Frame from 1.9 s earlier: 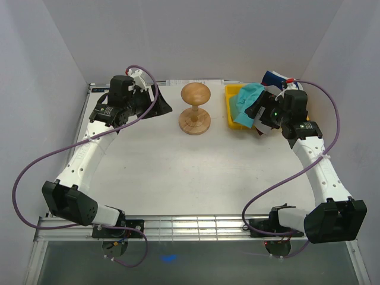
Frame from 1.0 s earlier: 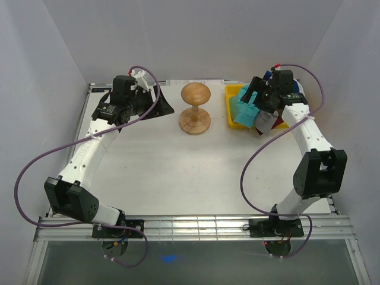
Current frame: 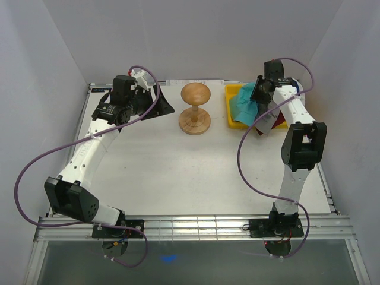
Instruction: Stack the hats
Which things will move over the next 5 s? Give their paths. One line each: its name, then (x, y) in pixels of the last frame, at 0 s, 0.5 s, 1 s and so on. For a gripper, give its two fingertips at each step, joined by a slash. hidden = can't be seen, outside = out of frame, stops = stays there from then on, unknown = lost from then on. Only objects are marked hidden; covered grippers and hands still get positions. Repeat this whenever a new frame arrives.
teal bucket hat: (245, 104) (247, 89) (243, 68) (223, 56) (198, 73) (196, 92) (194, 98) (192, 104) (191, 108) stops
robot's left gripper: (160, 113)/(173, 110) (163, 113)/(176, 109) (169, 105)/(181, 100) (171, 104)/(182, 99) (166, 102)/(178, 97) (167, 106)/(179, 101) (170, 115)/(180, 109) (171, 117)/(179, 112) (171, 116)/(178, 112) (172, 119)/(175, 118) (173, 125)/(176, 123)
robot's right gripper: (252, 100)/(256, 101) (254, 85)/(254, 85) (259, 55)/(259, 55) (219, 44)/(219, 44) (201, 67)/(201, 67) (201, 87)/(201, 87) (196, 94)/(197, 94) (194, 104)/(200, 103) (193, 102)/(206, 101) (192, 88)/(207, 88) (189, 94)/(204, 91)

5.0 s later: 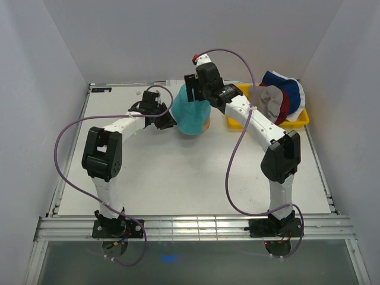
grey bucket hat: (265, 107) (265, 107) (265, 107) (265, 107) (265, 107) (265, 107) (265, 108) (265, 108) (263, 104) (262, 83) (242, 75)
robot's left gripper: (173, 125)/(176, 123) (173, 125)/(176, 123) (171, 121)/(174, 120) (169, 120)/(172, 118) (167, 115)/(171, 113) (167, 113)/(173, 111) (166, 110)/(173, 107) (166, 111)/(172, 108) (167, 109)/(174, 106) (172, 105)/(182, 100) (186, 91)/(193, 83)
robot's right gripper: (189, 94)/(204, 91) (186, 95)/(202, 89) (185, 94)/(201, 88) (185, 95)/(202, 89) (189, 92)/(207, 86) (260, 92)/(278, 96) (268, 99)/(279, 102) (271, 102)/(274, 103) (271, 98)/(271, 98) (270, 68)/(270, 68) (249, 56)/(249, 56)

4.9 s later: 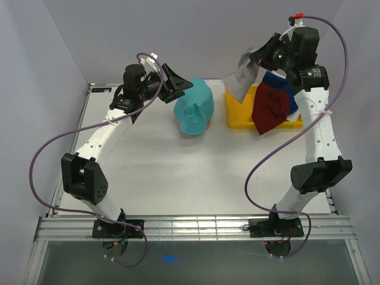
grey bucket hat: (243, 75) (234, 75) (228, 76) (223, 81) (223, 85) (221, 87) (215, 85) (206, 87) (197, 97) (194, 100) (193, 102)
robot's left gripper: (185, 92)/(193, 84) (201, 89)/(207, 80) (205, 87)/(210, 76) (210, 85)/(214, 75) (213, 82)/(215, 76) (214, 77)/(214, 77) (207, 75)/(207, 75) (194, 73)/(194, 73) (184, 86)/(184, 86) (177, 93)/(177, 93) (175, 98)/(175, 98)
robot's right gripper: (250, 56)/(250, 56) (232, 58)/(232, 58) (232, 55)/(232, 55) (230, 58)/(230, 58) (229, 65)/(229, 65) (228, 62)/(228, 62) (224, 70)/(224, 70) (214, 76)/(214, 76) (204, 80)/(205, 80) (198, 82)/(200, 82) (211, 87)/(217, 88)

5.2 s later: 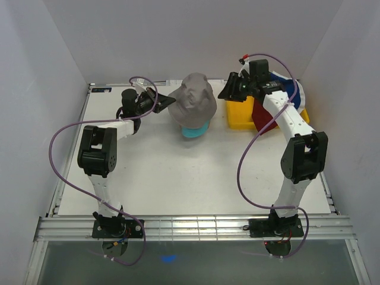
robot's left gripper: (174, 99)/(174, 99) (174, 105)/(174, 105) (173, 106)/(173, 106) (173, 107)/(173, 107) (173, 109)/(173, 109) (173, 110)/(173, 110) (173, 111)/(173, 111) (173, 109)/(173, 109) (171, 113)/(172, 110) (169, 114)/(171, 111) (161, 112)/(164, 106)
robot's right gripper: (218, 97)/(224, 98) (216, 111)/(221, 114) (214, 109)/(219, 114) (214, 105)/(218, 110) (214, 108)/(217, 112) (214, 106)/(216, 110) (215, 109)/(215, 109) (217, 114)/(217, 114) (218, 116)/(218, 116) (219, 118)/(219, 118) (220, 114)/(220, 114)

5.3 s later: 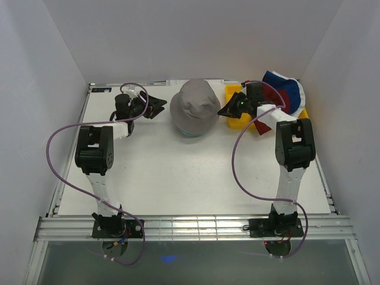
robot's left gripper: (164, 107)/(166, 102) (169, 109)/(171, 103) (172, 108)/(173, 104) (173, 108)/(173, 108) (172, 112)/(172, 112) (173, 113)/(173, 113) (170, 112)/(171, 110) (167, 109)/(170, 103) (162, 107)/(166, 101) (166, 107)/(171, 101) (168, 108)/(172, 102)
robot's right gripper: (219, 113)/(219, 113) (219, 113)/(219, 113) (219, 113)/(219, 113) (218, 113)/(218, 113) (218, 109)/(218, 109) (217, 110)/(217, 110) (217, 107)/(219, 109) (217, 107)/(221, 110) (237, 93)/(242, 96) (280, 91)/(287, 94) (279, 102)/(286, 105)

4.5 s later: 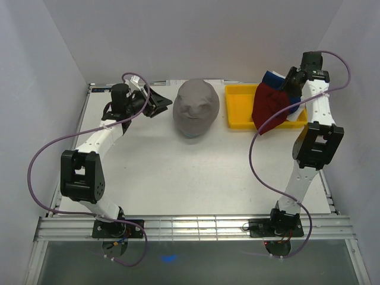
dark red bucket hat: (271, 108) (271, 108) (270, 106) (268, 92) (261, 77) (254, 77) (247, 78) (242, 80) (234, 80) (224, 85) (210, 87)
robot's left gripper: (167, 107)/(171, 101) (168, 108)/(172, 102) (174, 108)/(179, 103) (177, 99)/(182, 94) (194, 95)/(199, 89) (220, 97)/(224, 90) (228, 95)/(231, 87) (229, 86)/(230, 79) (222, 73)/(222, 73) (213, 77)/(213, 77) (194, 85)/(194, 85)
robot's right gripper: (280, 92)/(286, 95) (279, 102)/(286, 105) (283, 105)/(283, 105) (275, 85)/(275, 85) (273, 52)/(273, 52) (265, 54)/(265, 54) (257, 54)/(257, 54) (252, 57)/(252, 57) (249, 62)/(249, 62) (229, 69)/(229, 69) (211, 71)/(211, 71)

